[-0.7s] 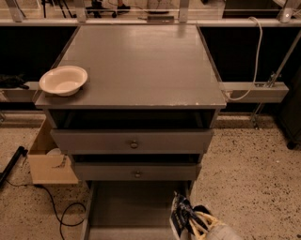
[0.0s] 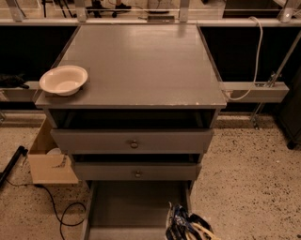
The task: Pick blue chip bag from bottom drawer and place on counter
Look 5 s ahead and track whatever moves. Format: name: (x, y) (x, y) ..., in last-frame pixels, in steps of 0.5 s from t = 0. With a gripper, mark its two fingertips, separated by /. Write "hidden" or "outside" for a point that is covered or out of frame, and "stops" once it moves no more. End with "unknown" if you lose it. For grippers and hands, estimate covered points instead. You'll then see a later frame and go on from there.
blue chip bag: (186, 228) (190, 226) (195, 225) (193, 207) (185, 186) (194, 174) (211, 161) (225, 148) (230, 141) (229, 126) (217, 97)
robot gripper: (186, 232)/(191, 223) (190, 231)/(196, 222) (195, 230)/(200, 221) (194, 210)/(200, 202) (187, 187)/(193, 180) (196, 176)/(201, 168) (212, 163)/(218, 156) (227, 152)/(234, 145) (231, 144)/(238, 137) (230, 129)/(238, 123) (219, 100)/(227, 94)

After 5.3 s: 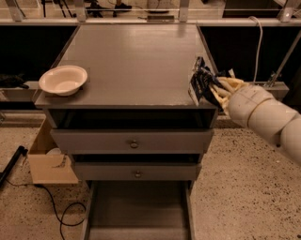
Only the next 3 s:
blue chip bag: (208, 83) (193, 70) (190, 70) (166, 60) (159, 57) (159, 58) (159, 61)
robot gripper: (210, 86)/(216, 78) (194, 72)/(201, 65) (190, 71)/(197, 64) (166, 61)/(172, 53) (158, 58)/(164, 50) stops

